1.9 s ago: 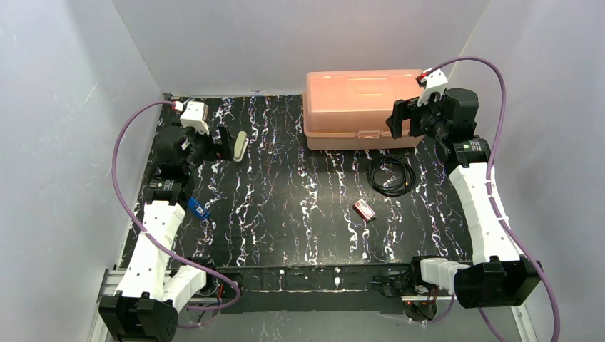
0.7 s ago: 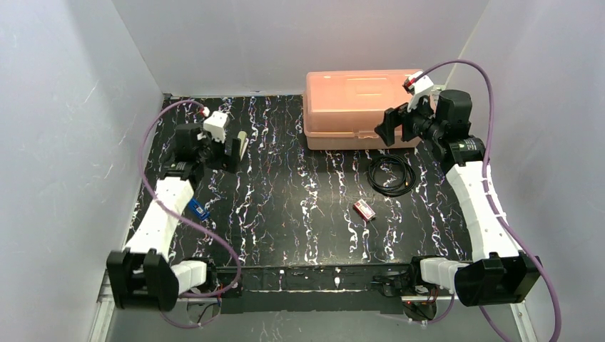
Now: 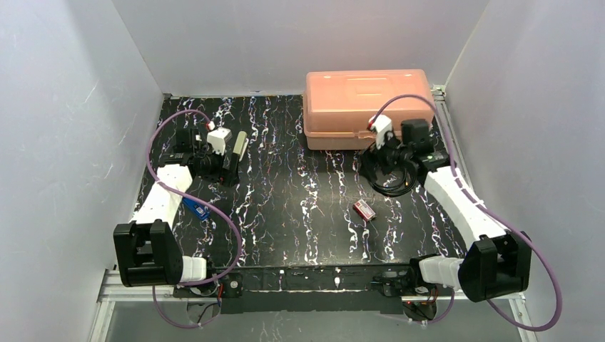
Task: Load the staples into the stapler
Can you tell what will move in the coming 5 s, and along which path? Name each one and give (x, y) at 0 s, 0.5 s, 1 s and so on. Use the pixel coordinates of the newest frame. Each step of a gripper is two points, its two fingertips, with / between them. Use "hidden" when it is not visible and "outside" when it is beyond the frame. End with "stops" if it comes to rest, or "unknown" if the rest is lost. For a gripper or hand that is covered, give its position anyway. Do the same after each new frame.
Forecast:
red and white staple box: (364, 210) (364, 210) (356, 210) (336, 208) (326, 206) stops
left gripper: (233, 186)/(236, 160) (235, 183)/(239, 159) (243, 186)/(252, 172) (271, 195)/(283, 187) (291, 200)/(301, 192) (301, 201)/(309, 194) (309, 202)/(316, 196) stops
right gripper: (371, 183)/(360, 170) (366, 211)/(351, 193) (359, 218)/(344, 202) (340, 215)/(327, 201) (331, 213)/(320, 200) stops

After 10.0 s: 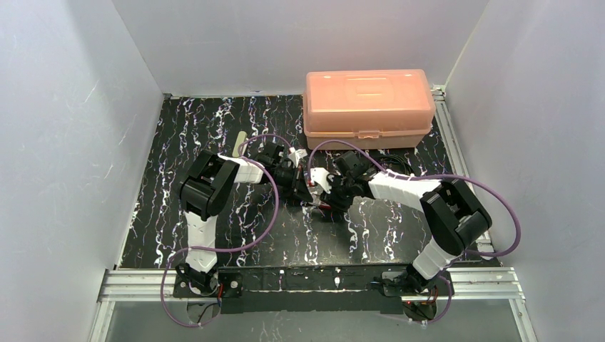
beige stapler: (240, 145) (240, 145) (240, 145) (240, 145) (240, 145) (240, 145) (240, 145) (240, 145) (240, 145) (240, 145) (270, 152)
left gripper: (309, 202)/(313, 199) (307, 201)/(310, 198) (307, 201)/(310, 198) (307, 201)/(310, 198) (306, 201)/(309, 198) (304, 201)/(309, 198) (294, 196)/(305, 191) (267, 173)/(278, 170) (240, 150)/(252, 149) (235, 145)/(247, 145) (263, 153)/(274, 149)
right gripper: (336, 212)/(326, 197) (340, 212)/(331, 197) (338, 210)/(327, 197) (337, 208)/(326, 195) (339, 208)/(330, 195) (343, 210)/(332, 196) (347, 215)/(331, 199) (350, 209)/(334, 193) (353, 203)/(336, 186) (354, 202)/(337, 185) (339, 183)/(322, 175)

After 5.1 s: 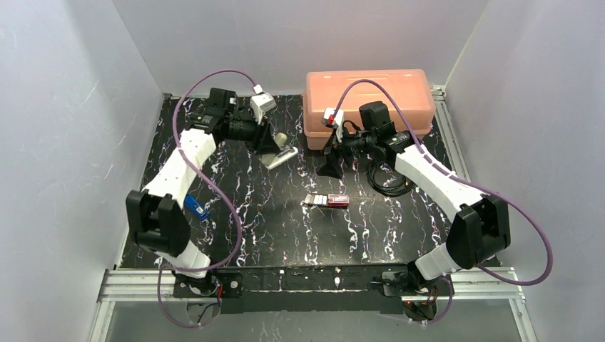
beige stapler: (278, 153) (300, 172) (303, 175) (303, 174) (305, 165) (303, 165) (302, 166) (306, 170) (294, 174) (285, 177) (285, 177)
left gripper: (270, 155)/(281, 149) (291, 174)/(301, 168) (295, 177)/(305, 171) (295, 176)/(305, 170) (286, 167)/(295, 161) (280, 171)/(288, 163) (280, 172)/(288, 165) (282, 175)/(281, 156) (263, 168)/(271, 151) (248, 164)/(263, 149) (246, 166)/(261, 150)
right gripper: (336, 178)/(319, 172) (337, 190)/(318, 186) (331, 191)/(314, 188) (324, 189)/(311, 188) (328, 181)/(320, 178) (332, 180)/(324, 176) (332, 181)/(324, 177) (334, 185)/(325, 179) (320, 185)/(311, 179) (309, 186)/(301, 180) (310, 187)/(301, 180)

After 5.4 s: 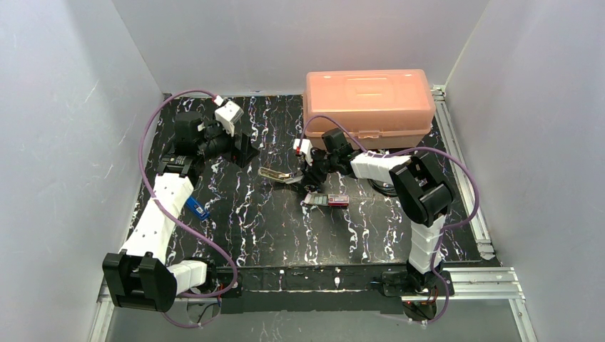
blue stapler: (195, 206) (195, 206) (195, 206) (195, 206) (195, 206) (195, 206) (195, 206) (198, 201) (228, 190) (255, 181) (277, 184)
left gripper: (244, 167)/(259, 151) (243, 168)/(259, 152) (243, 172)/(258, 158) (242, 174)/(257, 160) (234, 177)/(243, 166) (198, 186)/(208, 179) (180, 195)/(191, 190) (192, 190)/(202, 187) (223, 182)/(233, 177) (249, 179)/(260, 168) (269, 182)/(278, 171)
right gripper: (310, 187)/(302, 180) (313, 190)/(304, 180) (313, 190)/(304, 180) (313, 190)/(304, 180) (320, 192)/(308, 181) (326, 189)/(312, 178) (331, 191)/(316, 178) (333, 193)/(318, 182) (334, 190)/(317, 182) (322, 179)/(304, 173) (312, 184)/(296, 173)

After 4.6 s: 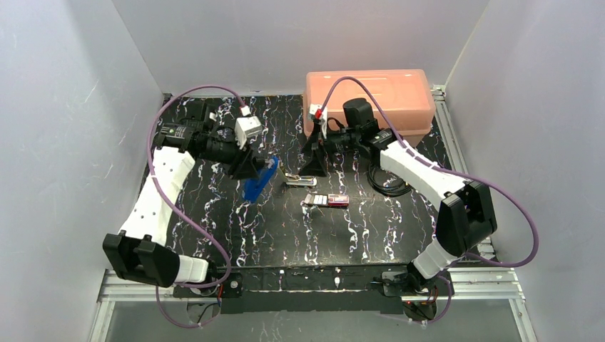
blue stapler: (260, 180) (282, 185) (284, 181) (286, 180) (294, 177) (301, 152) (305, 151) (307, 152) (300, 159) stops
left gripper: (254, 179)/(266, 166) (273, 183)/(282, 172) (277, 178)/(284, 168) (280, 178)/(287, 167) (281, 174)/(288, 164) (263, 160)/(268, 152) (263, 168)/(263, 156) (259, 173)/(265, 160) (269, 175)/(282, 166) (298, 176)/(308, 170) (302, 180)/(315, 175)
right gripper: (320, 177)/(301, 171) (310, 186)/(295, 174) (309, 182)/(297, 170) (309, 182)/(298, 170) (316, 178)/(306, 165) (336, 153)/(332, 141) (338, 149)/(337, 138) (337, 147)/(338, 135) (329, 152)/(331, 139) (324, 153)/(327, 141) (322, 152)/(326, 141)

